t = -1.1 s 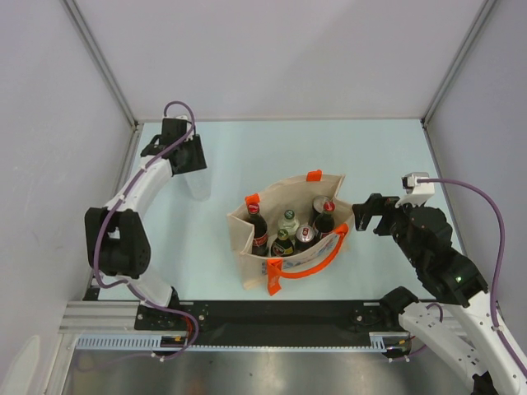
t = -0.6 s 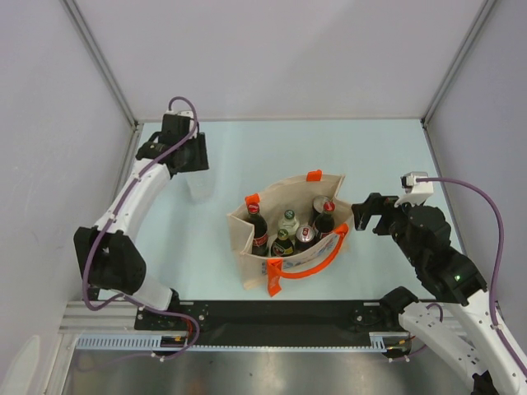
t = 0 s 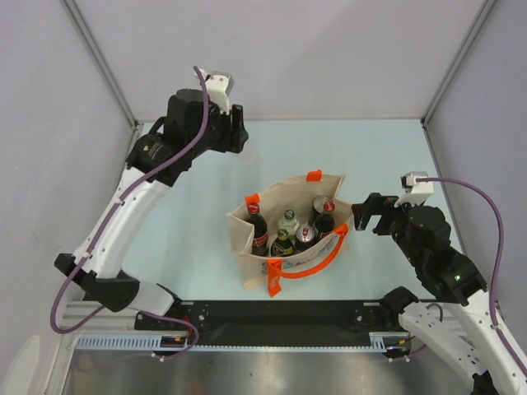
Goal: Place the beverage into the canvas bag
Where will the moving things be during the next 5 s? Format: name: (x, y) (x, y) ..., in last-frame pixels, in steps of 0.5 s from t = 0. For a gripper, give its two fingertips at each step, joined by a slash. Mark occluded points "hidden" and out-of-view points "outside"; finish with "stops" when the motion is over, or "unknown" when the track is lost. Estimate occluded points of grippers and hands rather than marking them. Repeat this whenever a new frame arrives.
clear plastic water bottle with blue cap: (238, 146) (261, 158) (270, 189) (276, 227) (268, 242) hidden hidden hidden hidden hidden (259, 256)
robot's left gripper: (226, 131)/(247, 135) (245, 143)/(261, 153) (263, 170)/(276, 185) (267, 204)/(279, 220) (265, 216)/(277, 233) (274, 231)/(285, 248) (268, 235)/(280, 251) (263, 237)/(275, 253) (262, 231)/(279, 251) (259, 206)/(282, 229) (200, 156)/(233, 165)
robot's right gripper: (353, 205)/(385, 204) (353, 205)/(384, 204) (353, 205)/(384, 204) (353, 205)/(384, 205) (352, 205)/(383, 205) (352, 205)/(383, 205) (352, 205)/(383, 205) (352, 205)/(383, 205) (352, 205)/(383, 205) (350, 205)/(380, 204) (343, 183)/(374, 185)

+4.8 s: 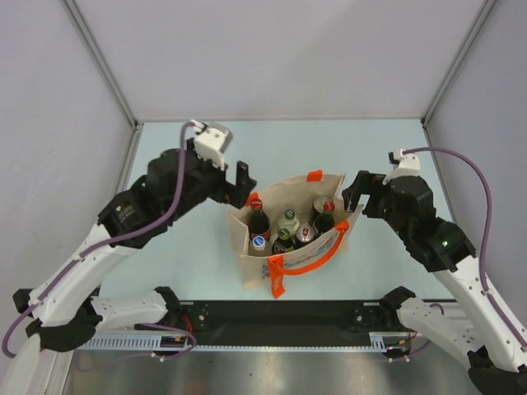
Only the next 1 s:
robot's left gripper: (224, 166)/(255, 182) (181, 163)/(212, 169) (187, 179)/(215, 189)
robot's right gripper: (345, 192)/(376, 194) (344, 175)/(375, 177) (349, 171)/(377, 172)

